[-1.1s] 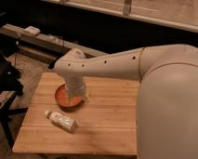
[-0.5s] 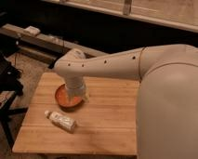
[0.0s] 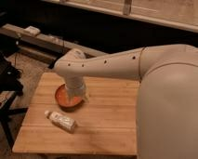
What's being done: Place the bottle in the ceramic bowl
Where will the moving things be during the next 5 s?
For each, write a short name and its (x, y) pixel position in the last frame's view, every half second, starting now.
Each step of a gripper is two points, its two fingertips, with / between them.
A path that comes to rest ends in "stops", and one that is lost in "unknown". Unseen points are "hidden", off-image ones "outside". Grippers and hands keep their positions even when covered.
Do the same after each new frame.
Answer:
clear plastic bottle with white label: (62, 122) (62, 122) (62, 122) (62, 122) (62, 122) (62, 122) (62, 122) (62, 121) (62, 122) (60, 120) (58, 112)
robot's right gripper: (69, 104)/(89, 102) (69, 104)/(89, 102) (69, 104)/(89, 102) (69, 105)/(89, 102) (55, 112)/(74, 104) (50, 122)/(66, 110) (52, 125)/(67, 113) (51, 128)/(66, 115) (51, 129)/(66, 117) (55, 124)/(60, 120) (54, 113)/(55, 112)

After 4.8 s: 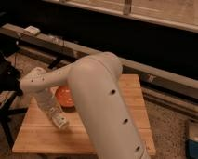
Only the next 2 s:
clear plastic bottle with white label: (58, 117) (60, 105) (69, 92) (68, 91) (67, 89)
robot's right gripper: (54, 117)/(56, 116) (57, 104)/(58, 103) (67, 92)/(69, 91) (61, 91)/(73, 86) (59, 91)/(74, 85)

